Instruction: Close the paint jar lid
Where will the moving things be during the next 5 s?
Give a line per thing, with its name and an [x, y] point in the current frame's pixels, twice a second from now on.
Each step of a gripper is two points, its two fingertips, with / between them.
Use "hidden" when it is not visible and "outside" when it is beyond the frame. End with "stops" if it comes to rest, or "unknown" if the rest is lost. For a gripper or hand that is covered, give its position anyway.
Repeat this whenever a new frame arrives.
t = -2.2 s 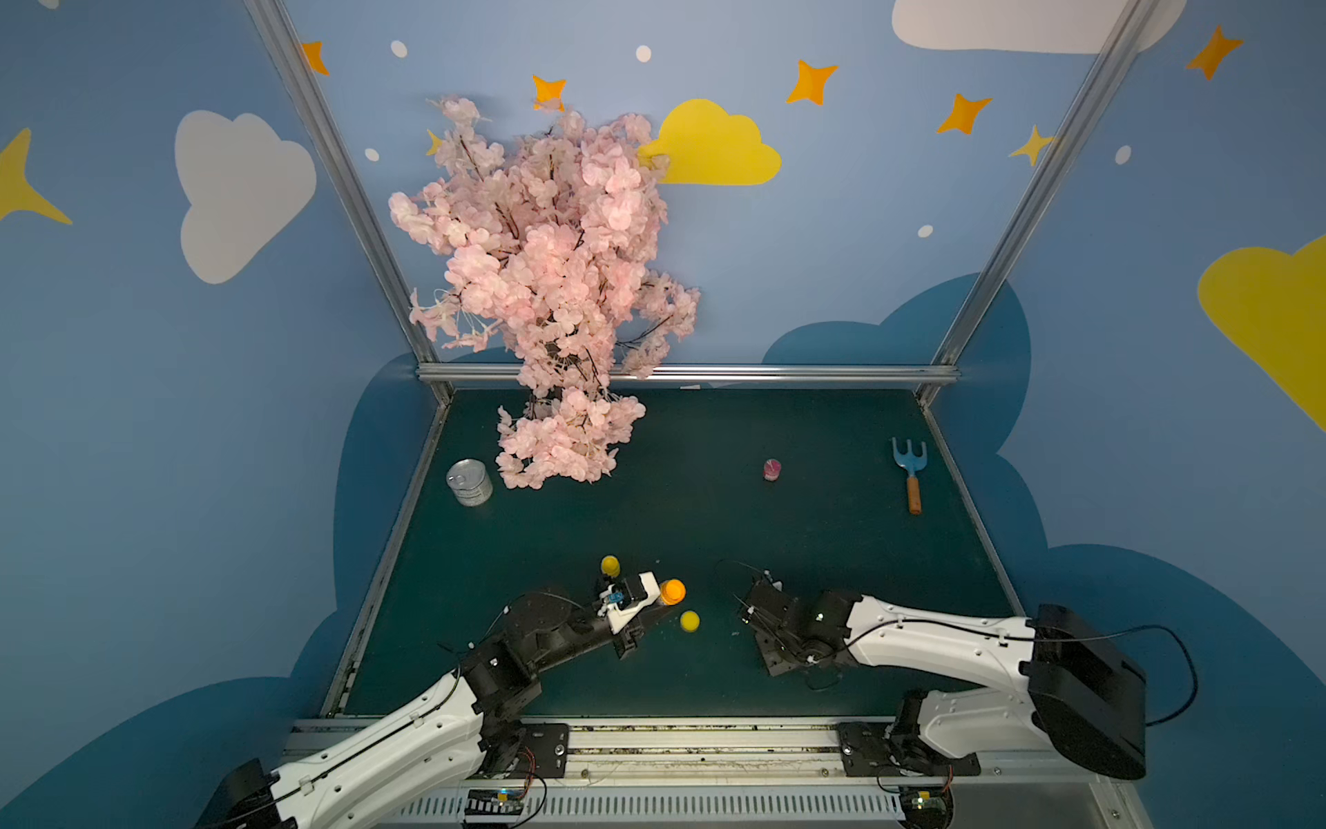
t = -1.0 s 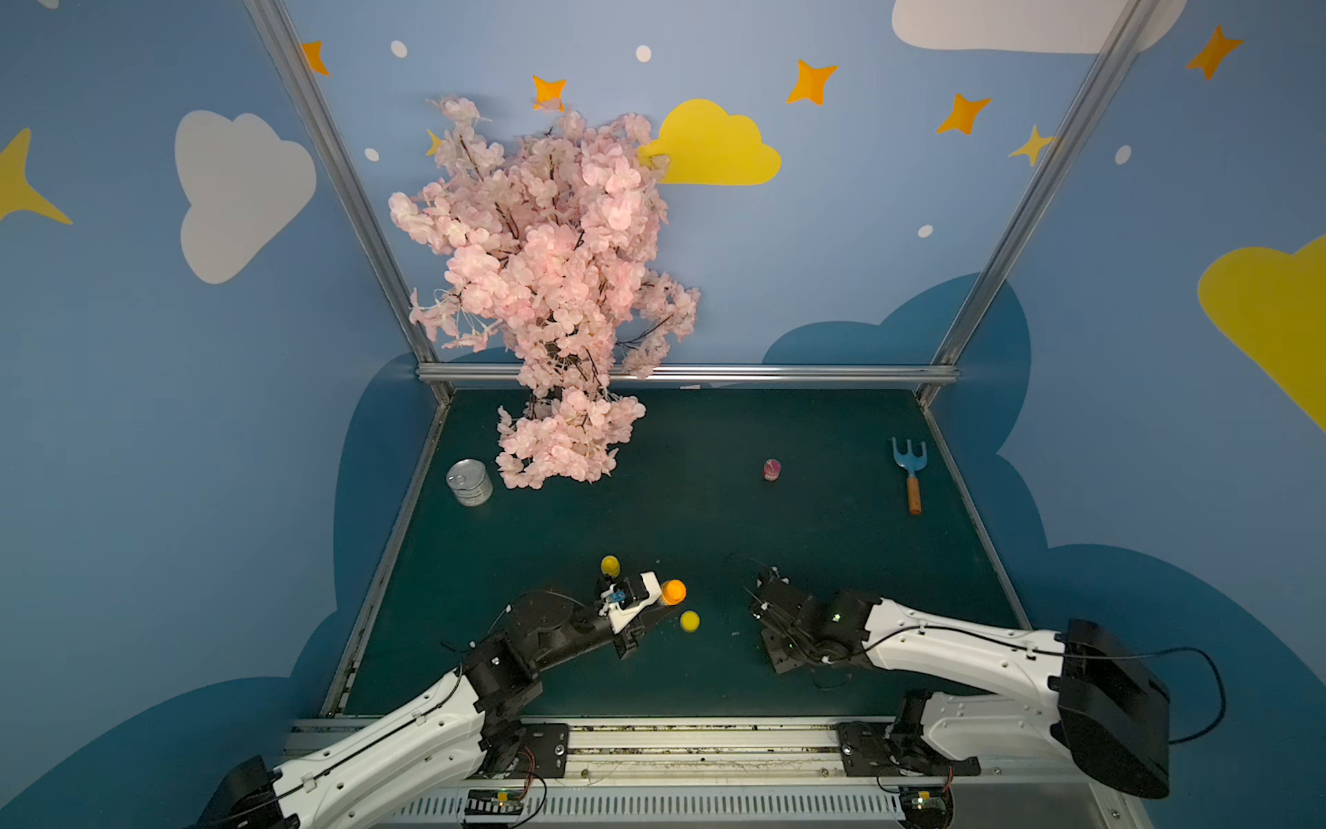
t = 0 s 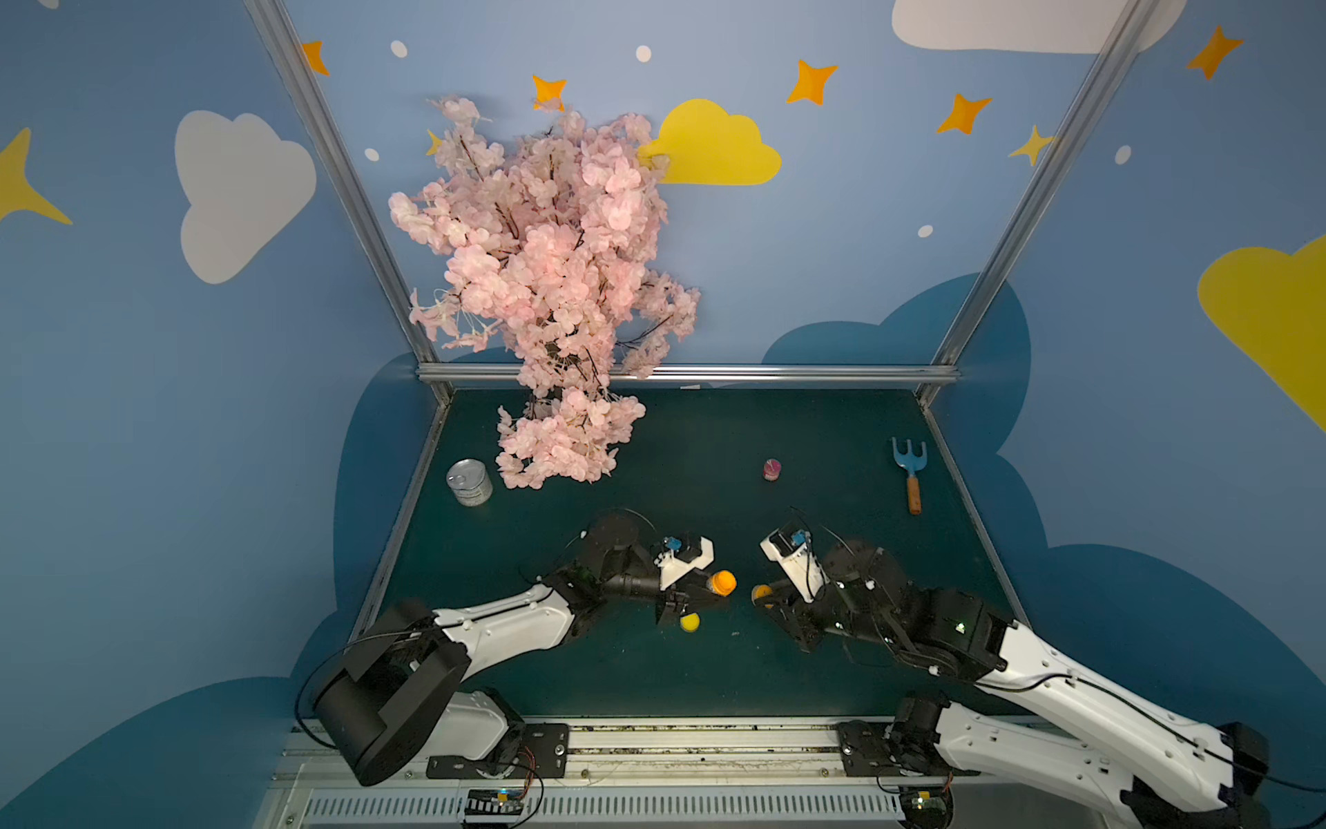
orange jar lid: [762, 595] [751, 580] [743, 579] [730, 582] [725, 582] stops
right gripper: [769, 584]/[756, 603] [757, 570]/[747, 588] [749, 569]/[739, 587] [736, 574]/[726, 590] stops

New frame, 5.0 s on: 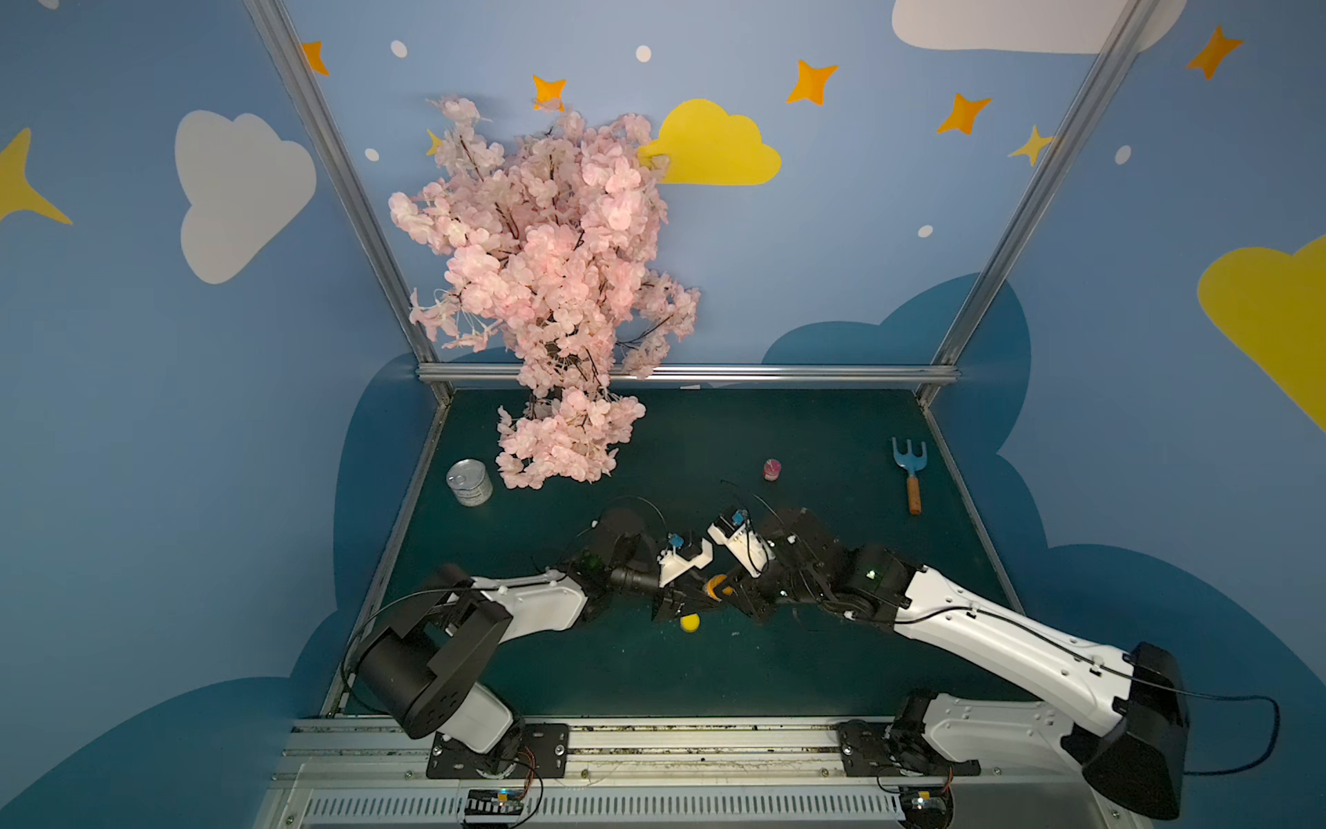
left gripper: [717, 582]/[713, 605] [717, 593]/[709, 616] [705, 593]/[704, 616] [709, 588]/[709, 610] [717, 581]/[717, 604] [724, 579]/[723, 601] [727, 590]/[721, 613] [726, 591]/[720, 614] [724, 588]/[720, 611] [718, 583]/[716, 605] [691, 567]/[701, 584]
right gripper: [727, 578]/[717, 593] [724, 589]/[713, 605] [705, 589]/[711, 607] [721, 586]/[723, 609] [746, 583]/[739, 612] [762, 581]/[748, 615] [740, 584]/[729, 621] [734, 583]/[724, 616] [733, 582]/[722, 609] [727, 577]/[718, 600] [707, 559]/[702, 582]

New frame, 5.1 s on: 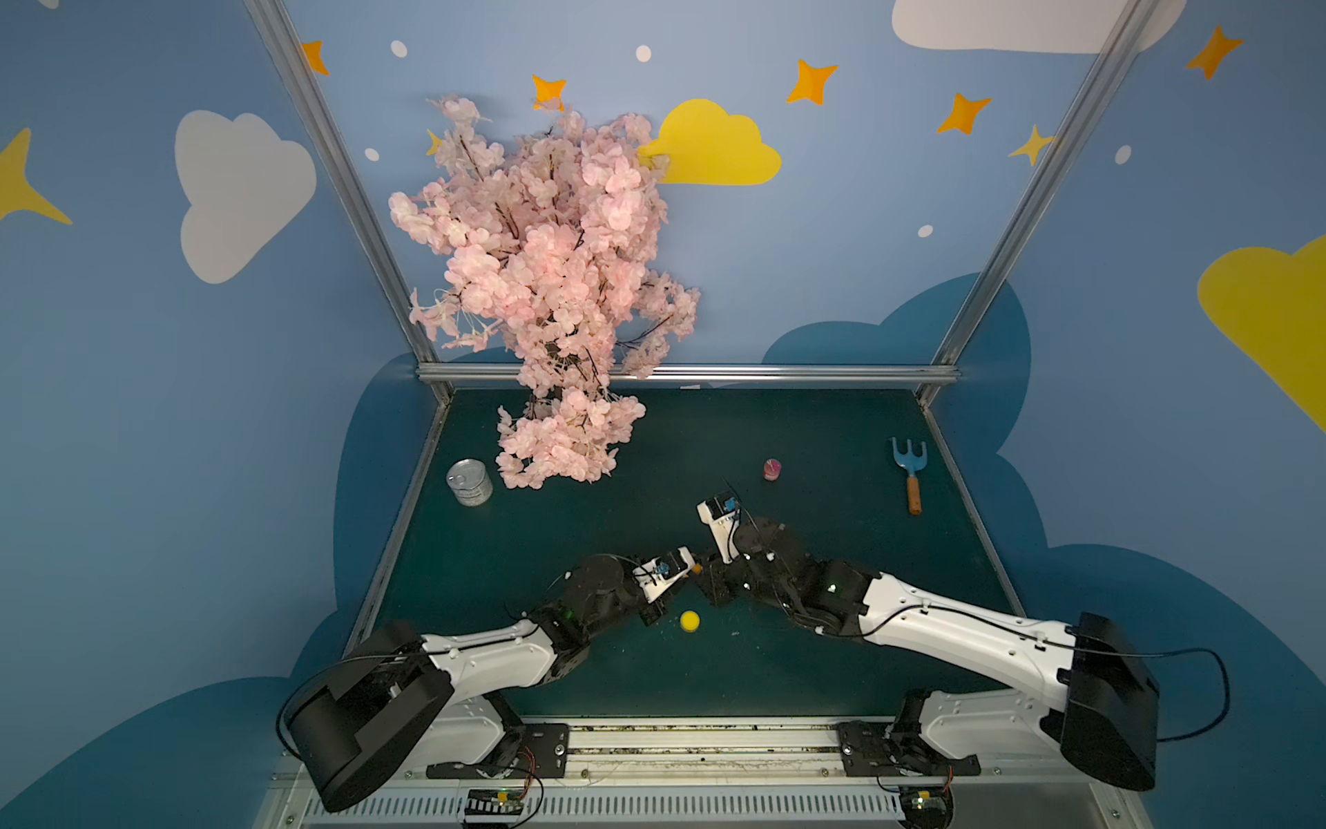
right gripper: [702, 555]/[698, 578] [721, 557]/[722, 584] [733, 573]/[730, 602] [728, 578]/[719, 604] [719, 569]/[712, 596] [715, 567]/[709, 592] [714, 562]/[708, 585] [708, 551]/[705, 573] [705, 559]/[708, 580] [703, 567]/[710, 586] [738, 576]/[732, 588]

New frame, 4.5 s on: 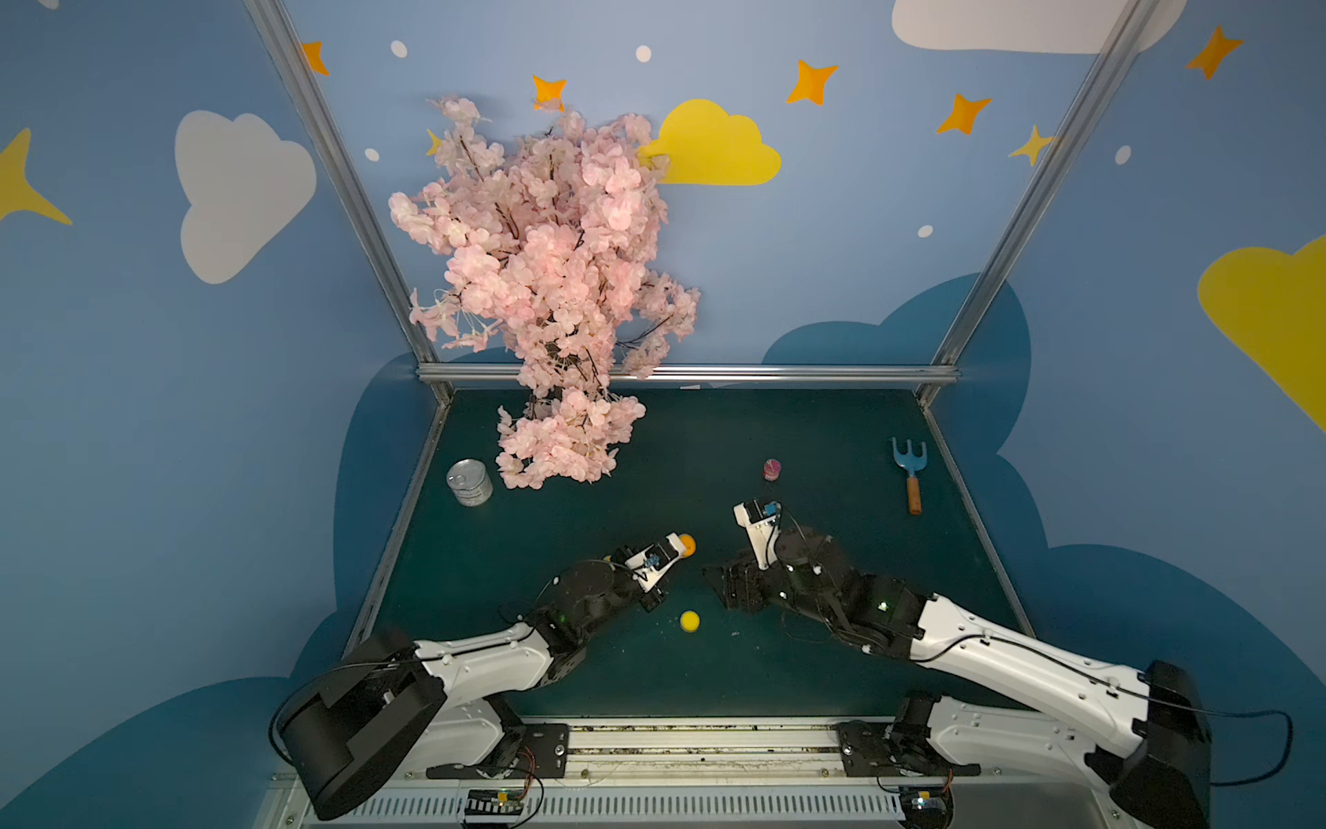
orange paint jar: [682, 549] [702, 563] [713, 585] [713, 587] [713, 585] [713, 583] [701, 570] [684, 555] [678, 550] [695, 568] [707, 584]
orange jar lid: [686, 545] [706, 561] [717, 583] [717, 584] [717, 583] [717, 581] [705, 568] [688, 553] [682, 546] [700, 567] [712, 584]
left gripper: [673, 545]/[688, 560] [695, 558]/[704, 576] [709, 577]/[713, 597] [709, 578]/[713, 599] [709, 577]/[713, 597] [709, 575]/[713, 595] [695, 564]/[702, 583] [676, 551]/[690, 566] [670, 546]/[684, 560] [690, 563]/[698, 580] [703, 577]/[707, 597]
right gripper: [702, 568]/[711, 587] [739, 576]/[732, 589] [736, 580]/[729, 603] [721, 574]/[717, 601] [720, 573]/[715, 598] [719, 571]/[713, 594] [709, 556]/[704, 579] [692, 544]/[688, 564] [688, 559]/[695, 576] [710, 574]/[706, 592] [720, 581]/[712, 602]

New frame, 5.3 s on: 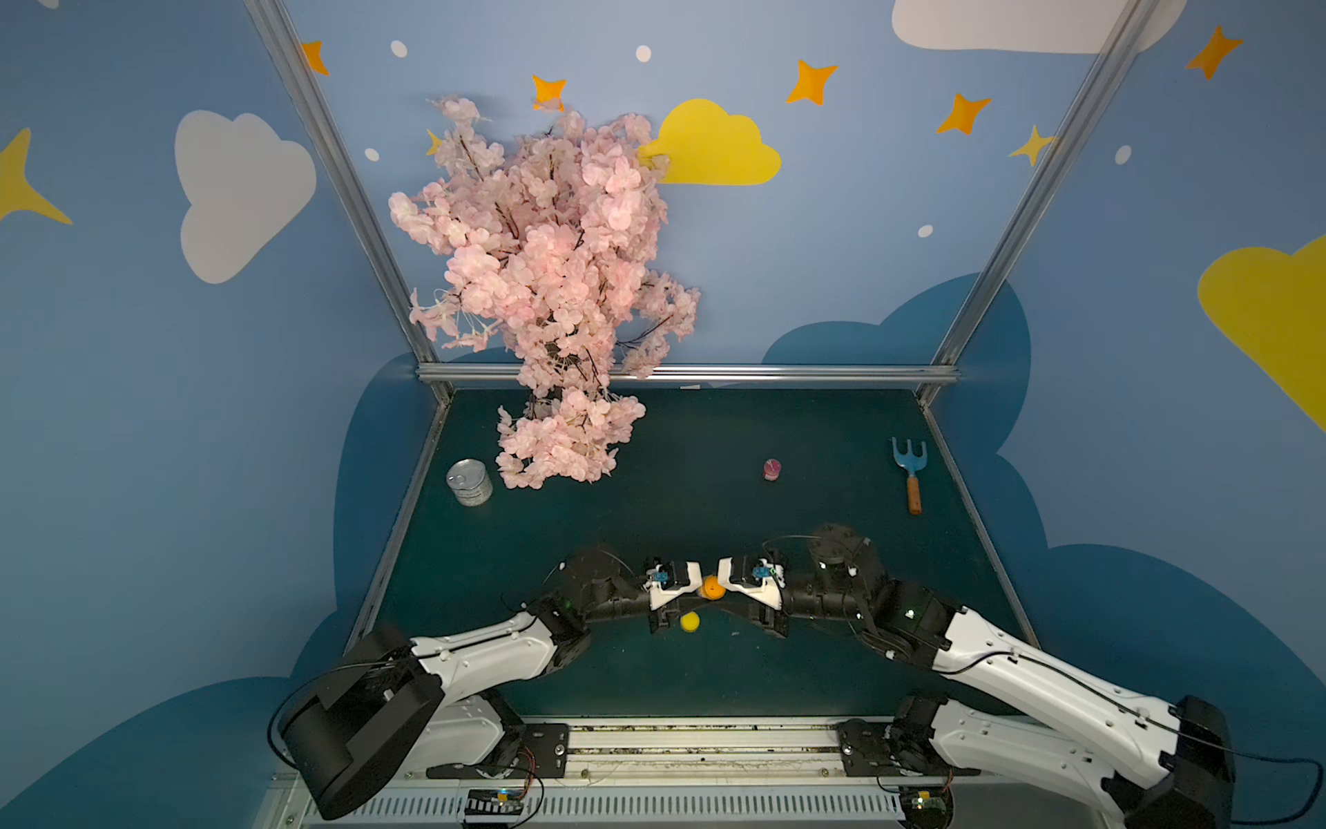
orange paint jar: [709, 589] [709, 589] [709, 589] [699, 577] [682, 558] [675, 551] [677, 549] [706, 578] stops
orange jar lid: [713, 589] [713, 589] [713, 587] [703, 575] [686, 555] [680, 549] [681, 546] [711, 576] stops
left gripper: [704, 580]/[709, 601] [704, 580]/[709, 601] [704, 580]/[709, 601] [694, 570]/[701, 589] [673, 553]/[688, 568] [667, 547]/[682, 562] [669, 545]/[683, 560] [700, 570]/[706, 591] stops
right gripper: [717, 580]/[711, 603] [715, 578]/[709, 601] [715, 577]/[709, 599] [707, 564]/[700, 587] [690, 547]/[682, 566] [684, 541]/[680, 562] [700, 563]/[705, 578] [731, 587]/[719, 605] [721, 581]/[712, 602] stops

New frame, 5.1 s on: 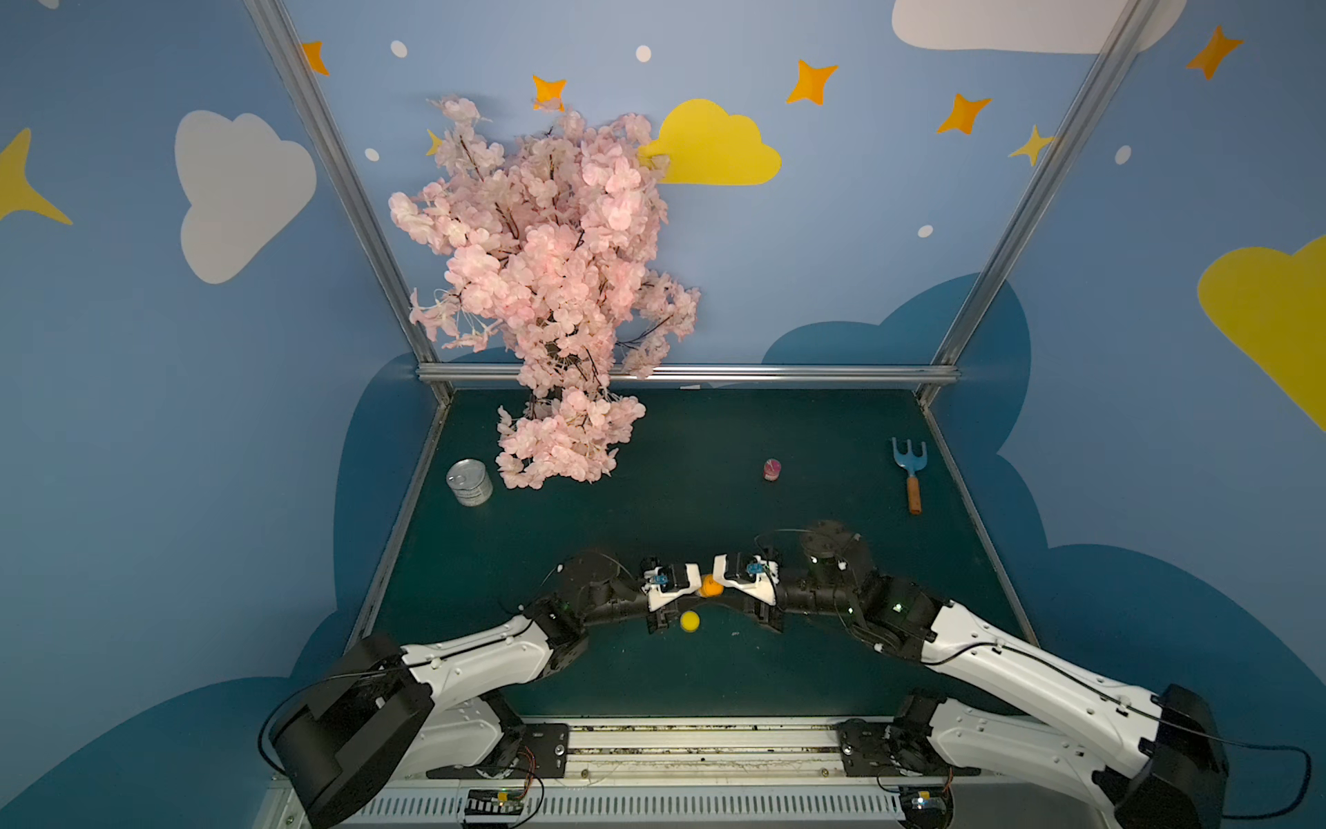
orange paint jar: [709, 587] [704, 580] [677, 560] [674, 555] [670, 550] [696, 568] [702, 587] [702, 584] [702, 583] [692, 565] [685, 556]
orange jar lid: [713, 587] [709, 578] [682, 555] [678, 551] [674, 546] [700, 564] [706, 584] [706, 582] [706, 581] [696, 563] [689, 554]
left gripper: [704, 578]/[709, 599] [700, 572]/[704, 593] [669, 553]/[684, 570] [665, 550]/[680, 565] [662, 546]/[676, 561] [688, 562]/[698, 578] [698, 578]/[702, 599] [698, 576]/[702, 597] [698, 575]/[702, 595] [684, 559]/[695, 576] [676, 552]/[690, 567]
right gripper: [715, 576]/[709, 599] [711, 568]/[704, 591] [688, 547]/[680, 568] [694, 556]/[693, 575] [699, 564]/[706, 583] [727, 597]/[719, 603] [719, 593]/[713, 613] [713, 574]/[702, 597] [711, 571]/[702, 594] [701, 553]/[693, 573] [695, 545]/[688, 564]

